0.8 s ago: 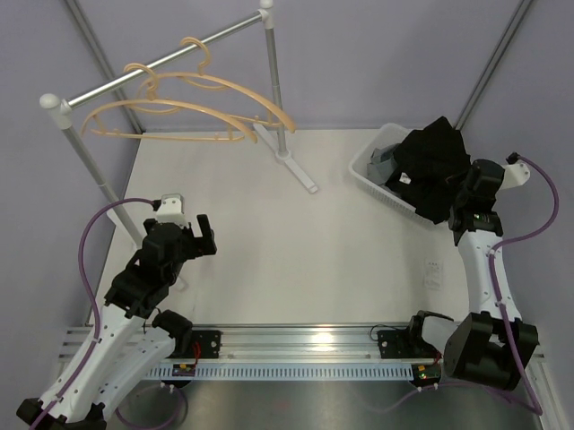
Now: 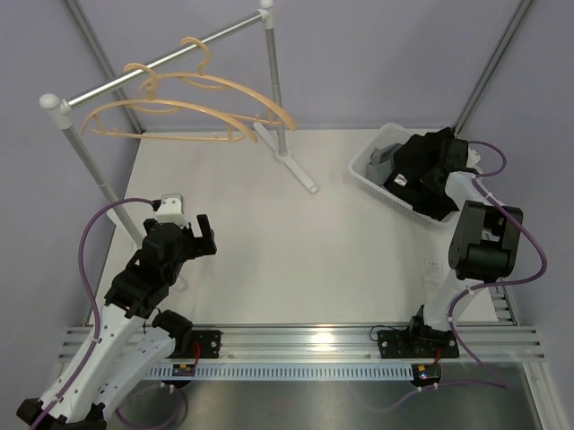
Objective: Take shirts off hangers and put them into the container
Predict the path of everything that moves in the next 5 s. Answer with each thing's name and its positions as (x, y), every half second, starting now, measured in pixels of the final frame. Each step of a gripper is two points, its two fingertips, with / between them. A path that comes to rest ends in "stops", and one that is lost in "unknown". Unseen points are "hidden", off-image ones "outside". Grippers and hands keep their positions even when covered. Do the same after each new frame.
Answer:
black shirt: (425, 174) (423, 175) (421, 176) (421, 176) (421, 176) (421, 177) (419, 182) (417, 186) (418, 189) stops
white plastic basket: (413, 174) (412, 176) (410, 177) (410, 177) (410, 177) (410, 177) (409, 178) (408, 179) (408, 182) stops
robot's left gripper: (178, 234)/(212, 231) (177, 234)/(211, 231) (177, 233)/(211, 231) (176, 233)/(210, 230) (176, 233)/(210, 230) (176, 233)/(210, 230) (176, 233)/(210, 230) (176, 233)/(209, 230) (176, 233)/(209, 230) (175, 233)/(209, 230) (156, 225)/(192, 221)
robot's right gripper: (426, 186)/(426, 186) (419, 185)/(423, 189) (428, 170)/(439, 179) (448, 144)/(471, 162) (441, 110)/(463, 124) (438, 128)/(440, 128) (429, 161)/(429, 161) (415, 182)/(416, 183) (419, 172)/(427, 177) (442, 136)/(467, 152) (467, 172)/(503, 189)

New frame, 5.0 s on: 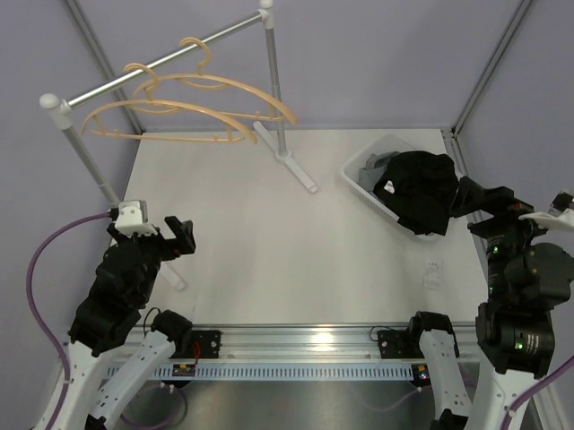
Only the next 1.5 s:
robot's left gripper: (154, 225)/(190, 221) (135, 235)/(173, 230) stops
robot's right gripper: (466, 176)/(502, 193) (458, 214)/(494, 226) (457, 225)/(493, 235) (456, 225)/(493, 235)

